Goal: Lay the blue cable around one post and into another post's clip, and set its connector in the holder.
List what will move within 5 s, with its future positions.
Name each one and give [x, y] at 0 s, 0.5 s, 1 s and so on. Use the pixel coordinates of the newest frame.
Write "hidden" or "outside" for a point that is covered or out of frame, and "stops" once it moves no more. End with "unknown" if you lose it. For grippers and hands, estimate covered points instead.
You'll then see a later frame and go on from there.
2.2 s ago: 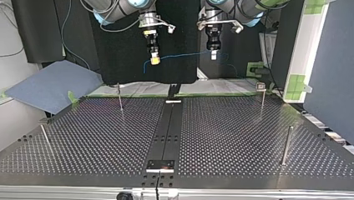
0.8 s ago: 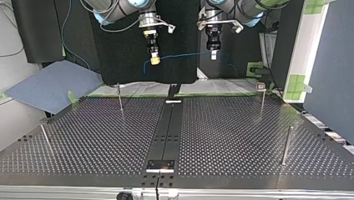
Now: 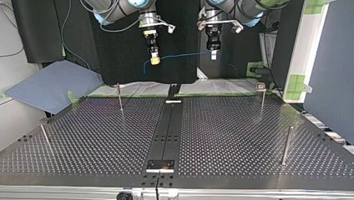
blue cable: [191, 54] [191, 54] [192, 52] [194, 51] [196, 50] [197, 52] [194, 57] [195, 57] [199, 60] [211, 71] [230, 90]
robot's left gripper: [213, 58] [212, 58] [211, 54] [211, 54] [211, 54] [225, 60] [234, 62] [238, 69] [243, 81] [262, 98] [296, 117]
robot's right gripper: [156, 61] [156, 60] [156, 60] [162, 58] [170, 50] [164, 52] [154, 60] [148, 76] [154, 82] [161, 89] [174, 93]

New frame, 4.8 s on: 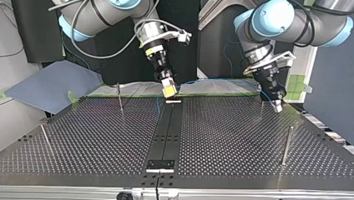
blue cable: [222, 80] [240, 97] [252, 103] [256, 111] [259, 119] [264, 128] [268, 136] [263, 137] [257, 136] [252, 134] [250, 134]
robot's left gripper: [279, 110] [332, 124] [326, 127] [322, 138] [326, 144] [331, 156] [340, 156] [328, 155] [314, 145] [305, 144] [296, 140]
robot's right gripper: [171, 91] [175, 98] [185, 103] [188, 114] [196, 119] [197, 134] [198, 137] [191, 139] [189, 135] [187, 130] [185, 128]

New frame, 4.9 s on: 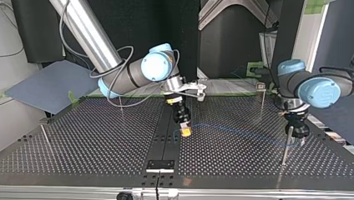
blue cable: [251, 134] [246, 131] [241, 131] [234, 132] [226, 131] [218, 130] [211, 128] [208, 120] [205, 113] [204, 108] [202, 103]
robot's left gripper: [298, 142] [288, 133] [279, 128] [279, 128] [277, 128] [276, 128] [275, 128] [274, 128] [272, 128] stops
robot's right gripper: [186, 129] [180, 124] [170, 119] [152, 116] [135, 114] [118, 109] [100, 101] [84, 91] [81, 73] [74, 56] [69, 42]

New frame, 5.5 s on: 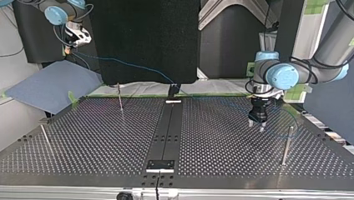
robot's left gripper: [256, 128] [248, 124] [256, 112] [255, 98] [253, 92] [270, 97] [278, 106] [279, 113] [286, 119] [291, 113] [279, 94]
robot's right gripper: [71, 50] [71, 57] [72, 58] [73, 58] [74, 58] stops

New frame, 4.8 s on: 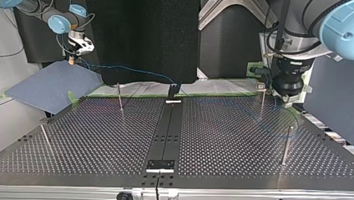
robot's left gripper: [282, 100] [278, 91] [288, 87] [298, 84] [303, 82] [305, 84] [306, 90] [275, 90] [282, 97] [279, 101] [280, 105]

